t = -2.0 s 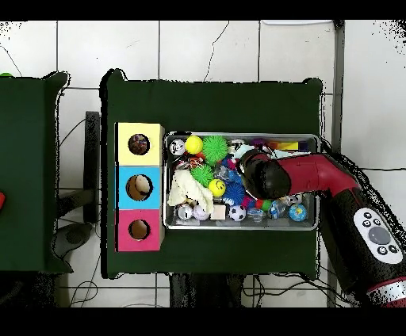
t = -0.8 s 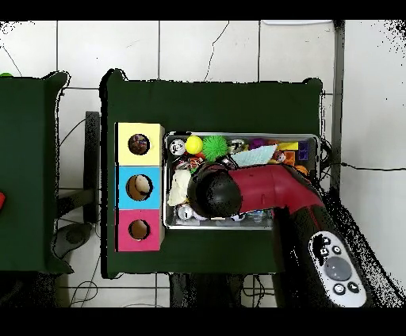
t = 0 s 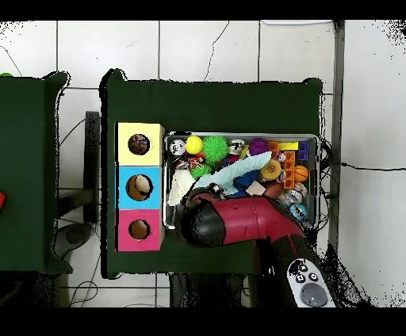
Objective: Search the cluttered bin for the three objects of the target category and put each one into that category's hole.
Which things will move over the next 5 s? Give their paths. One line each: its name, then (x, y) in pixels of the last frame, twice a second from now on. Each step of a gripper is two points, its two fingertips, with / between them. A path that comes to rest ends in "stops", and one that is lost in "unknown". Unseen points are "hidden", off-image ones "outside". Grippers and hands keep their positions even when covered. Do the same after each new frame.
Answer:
robot gripper: (204, 195)/(207, 192) (204, 202)/(207, 200) (205, 205)/(208, 202) (205, 206)/(209, 203) (201, 209)/(214, 201) (199, 210)/(217, 200) (206, 206)/(224, 196) (238, 191)/(255, 180) (254, 178)/(272, 167) (258, 173)/(276, 162) (267, 169)/(285, 160)

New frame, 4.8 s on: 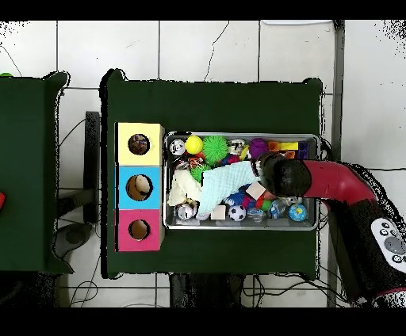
small white patterned toy: (280, 157) hidden (280, 157) (280, 157) (280, 157) (276, 157) (271, 157) (270, 157) (270, 157) (274, 157) (274, 156)
orange building block: (273, 155) (273, 155) (273, 155) (273, 155) (272, 155) (268, 155) (264, 156) stops
long orange building block: (289, 169) hidden (289, 169) (289, 169) (288, 169) (284, 169) (280, 168) (278, 167) (279, 168) (284, 168) (284, 168)
toy hamburger: hidden (271, 169) (271, 169) (270, 170) (268, 171) (264, 172) (259, 173) (257, 173) (257, 173) (256, 174) hidden
robot gripper: (263, 170)/(280, 160) (277, 168)/(295, 159) (285, 169)/(303, 163) (285, 170)/(304, 166) (284, 171)/(303, 168) (277, 170)/(297, 170) (270, 169)/(289, 170) (267, 169)/(287, 170) (266, 169)/(286, 171) (266, 171)/(286, 172) (261, 170)/(281, 171)

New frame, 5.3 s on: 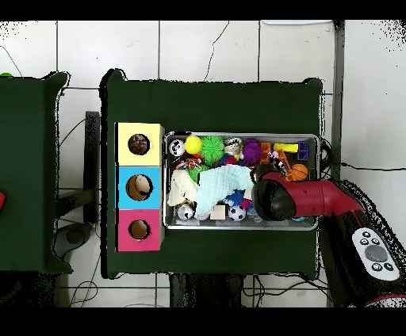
long orange building block: (285, 167) (287, 167) (287, 167) (287, 168) (287, 168) (287, 168) (287, 168) (288, 168) (290, 169) stops
robot gripper: (258, 169)/(278, 171) (259, 174)/(279, 175) (262, 176)/(282, 178) (264, 176)/(284, 177) (264, 174)/(284, 176) (264, 172)/(284, 173) (266, 170)/(285, 171) (269, 167)/(288, 169) (274, 168)/(293, 169) (278, 170)/(297, 171) (280, 170)/(294, 171)

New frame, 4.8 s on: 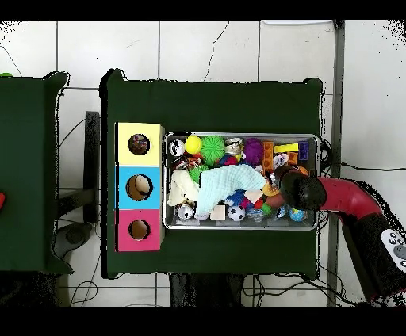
light blue cloth: (226, 184) (226, 184) (226, 184) (224, 183) (222, 184) (220, 184) (217, 185) (215, 188) stops
small white patterned toy: (280, 160) (280, 160) (280, 160) (274, 162) (271, 164) (267, 165) (259, 164) (240, 160) (223, 162) (216, 164) (217, 167)
orange building block: (268, 157) (269, 156) (269, 156) (261, 155) (258, 155) (254, 155) (246, 153) (227, 155) (211, 158) (203, 159) (204, 162)
long orange building block: (293, 171) (290, 169) (290, 169) (285, 166) (281, 164) (279, 163) stops
purple spiky ball: (254, 151) (255, 151) (255, 151) (250, 151) (246, 151) (242, 151) (235, 151) (229, 153) (227, 155) stops
robot gripper: (279, 170)/(296, 171) (282, 171)/(292, 172) (282, 171)/(290, 172) (271, 170)/(279, 171) (266, 171)/(273, 173) (260, 172)/(267, 173) (251, 171)/(259, 172) (232, 169)/(240, 170) (216, 170)/(224, 170) (209, 171)/(216, 171) (209, 174)/(217, 174)

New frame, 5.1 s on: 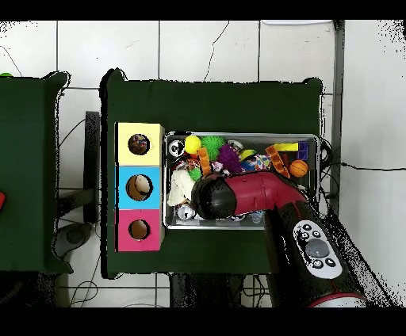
small white patterned toy: (217, 167) (218, 173) (214, 179) (210, 180) (200, 182) (192, 184) (187, 183) (182, 181) (182, 181) (184, 180) (198, 170)
orange building block: (204, 162) (206, 167) (203, 172) (198, 174) (189, 177) (183, 177) (177, 177) (173, 175) (173, 175) (173, 175) (178, 172)
robot gripper: (209, 174)/(217, 174) (211, 179)/(218, 179) (207, 185)/(215, 185) (203, 186)/(211, 186) (193, 188)/(201, 188) (187, 189)/(195, 189) (180, 189)/(188, 189) (175, 187)/(183, 188) (175, 186)/(183, 188) (176, 185)/(184, 187) (189, 177)/(197, 179)

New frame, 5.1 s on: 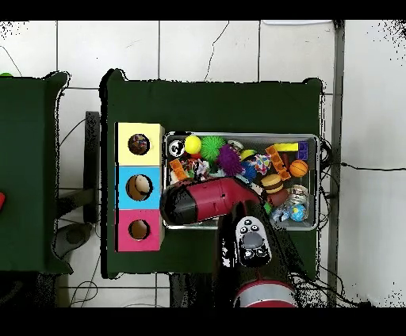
small white patterned toy: (201, 168) (211, 159) (211, 157) (212, 156) (214, 155) (216, 154) (216, 154) (212, 152) (197, 147) (191, 142) (189, 143)
robot gripper: (192, 176)/(200, 178) (203, 167)/(211, 169) (202, 165)/(210, 167) (203, 163)/(211, 165) (208, 161)/(215, 163) (210, 160)/(218, 162) (211, 159)/(219, 161) (206, 158)/(213, 160) (188, 151)/(196, 153) (181, 149)/(189, 151) (180, 150)/(188, 152)

